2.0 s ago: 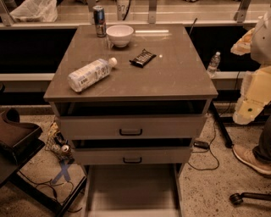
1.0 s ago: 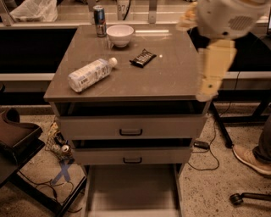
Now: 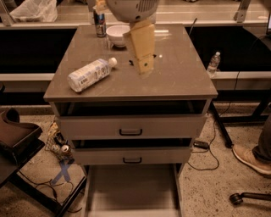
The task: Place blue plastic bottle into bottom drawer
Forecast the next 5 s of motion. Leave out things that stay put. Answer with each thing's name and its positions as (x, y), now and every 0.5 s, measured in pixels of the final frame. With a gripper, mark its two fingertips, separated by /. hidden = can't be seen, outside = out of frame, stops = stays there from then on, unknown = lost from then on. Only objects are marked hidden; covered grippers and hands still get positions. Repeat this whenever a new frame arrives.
clear plastic bottle with blue-white label: (91, 75) (91, 75) (91, 75) (91, 75) (91, 75) (89, 74) (88, 73) (87, 69) (92, 62) (96, 55) (96, 58)
robot gripper with yellow fingers: (146, 75)/(99, 12) (130, 70)/(87, 18) (115, 68)/(75, 28) (109, 70)/(71, 39) (105, 76)/(69, 50) (97, 79)/(70, 60) (88, 83)/(70, 70) (87, 80)/(70, 66) (92, 74)/(74, 59) (97, 68)/(78, 52) (92, 76)/(75, 52)

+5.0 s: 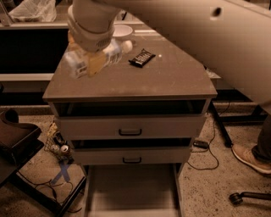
clear plastic bottle with blue-white label: (96, 58) (104, 90) (123, 129) (124, 143) (123, 145) (122, 161) (126, 178) (124, 187) (122, 197) (124, 197) (126, 198)
robot gripper with yellow fingers: (92, 76)/(75, 52) (99, 107)/(84, 80) (116, 144)/(105, 120) (118, 156)/(107, 134) (117, 157)/(107, 136) (116, 174)/(108, 152) (119, 191)/(113, 169) (118, 199)/(111, 179) (116, 208)/(109, 189) (119, 208)/(113, 189) (122, 208)/(118, 189)

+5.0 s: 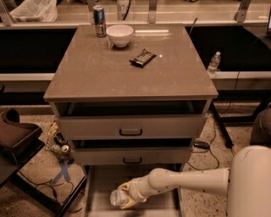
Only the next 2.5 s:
clear plastic bottle with blue-white label: (126, 198) (128, 201) (127, 203) (123, 205) (112, 209) (105, 211)
robot gripper with yellow fingers: (122, 208)/(118, 189) (124, 210)/(121, 192) (124, 212)/(120, 194) (124, 213)/(119, 193) (127, 215)/(119, 186) (130, 215)/(120, 182)

